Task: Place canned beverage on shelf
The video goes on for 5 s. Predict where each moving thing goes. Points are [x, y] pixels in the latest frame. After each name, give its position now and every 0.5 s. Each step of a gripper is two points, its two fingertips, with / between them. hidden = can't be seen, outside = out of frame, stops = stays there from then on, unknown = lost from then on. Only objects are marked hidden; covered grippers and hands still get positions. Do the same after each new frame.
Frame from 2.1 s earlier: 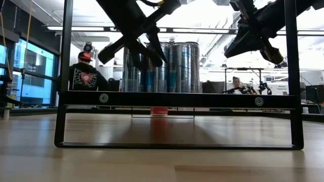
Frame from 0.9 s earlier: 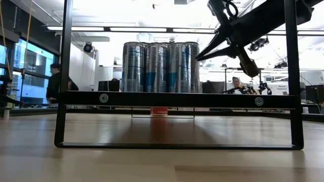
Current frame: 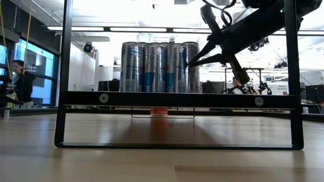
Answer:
robot's right gripper: [188, 66]/[188, 66] [210, 50]/[210, 50] outside outside outside outside outside outside outside outside outside

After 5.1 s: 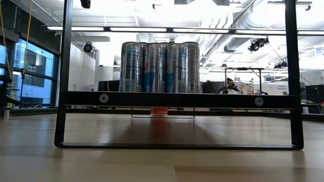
silver and blue Red Bull can: hidden hidden hidden hidden hidden hidden hidden hidden hidden [186, 29] [193, 40]
robot's left gripper: outside outside outside outside outside outside outside outside outside outside [113, 2]/outside
robot's right gripper: outside outside outside outside outside outside outside outside outside [203, 18]/[205, 30] [219, 36]/[220, 46]

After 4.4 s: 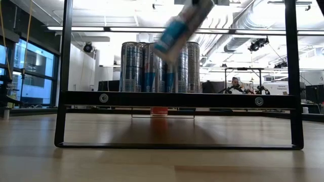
silver and blue Red Bull can: [185, 26] [191, 38] [198, 49] [202, 55] [202, 55] [197, 54] [193, 54] stops
robot's left gripper: outside outside [132, 23]/[133, 8] [149, 51]/[149, 51] [172, 79]/[172, 79] [175, 83]/[175, 83] [172, 88]/[172, 88] [140, 70]/[140, 70] outside outside outside
robot's right gripper: [197, 4]/[200, 19] [220, 36]/[221, 46] [213, 35]/[214, 46] [214, 33]/[213, 45] [214, 34]/[212, 45] [211, 33]/[210, 46] [190, 22]/[192, 42] [187, 2]/[183, 21] outside/[224, 11] outside outside

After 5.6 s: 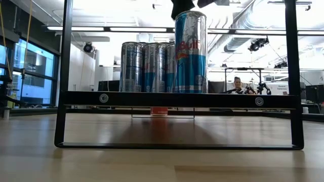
silver and blue Red Bull can: [191, 54] [190, 55] [193, 54] [204, 49] [207, 52] [207, 60] [206, 64] [203, 66] [201, 67] [200, 68] [200, 69]
robot's right gripper: [196, 9]/[173, 20] [200, 27]/[176, 37] [196, 30]/[175, 39] [203, 13]/[193, 27] [197, 32]/[201, 37] [204, 43]/[207, 49] [198, 48]/[202, 52] [194, 50]/[197, 55] [193, 50]/[197, 54] [192, 54]/[196, 59] [189, 55]/[194, 59]

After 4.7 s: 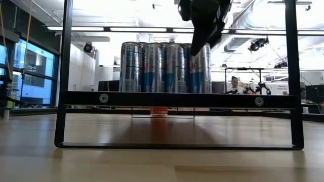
robot's right gripper: [192, 56]/[196, 60] [190, 56]/[194, 60] [191, 56]/[195, 60] [190, 55]/[195, 60] [209, 44]/[211, 53] [238, 5]/[236, 29] outside outside outside outside outside

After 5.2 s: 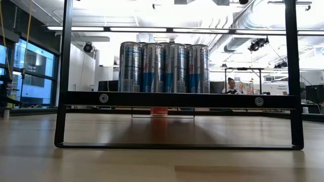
red and blue sparkling water can: hidden hidden hidden hidden hidden hidden hidden hidden [185, 23] [186, 35] [187, 48]
robot's left gripper: outside outside outside outside outside outside outside outside outside [124, 13]/[124, 12] [150, 60]/[150, 60]
robot's right gripper: outside outside outside outside outside outside outside outside/[235, 11] [183, 11]/[190, 29] [191, 29]/[193, 42] [195, 45]/[194, 56]

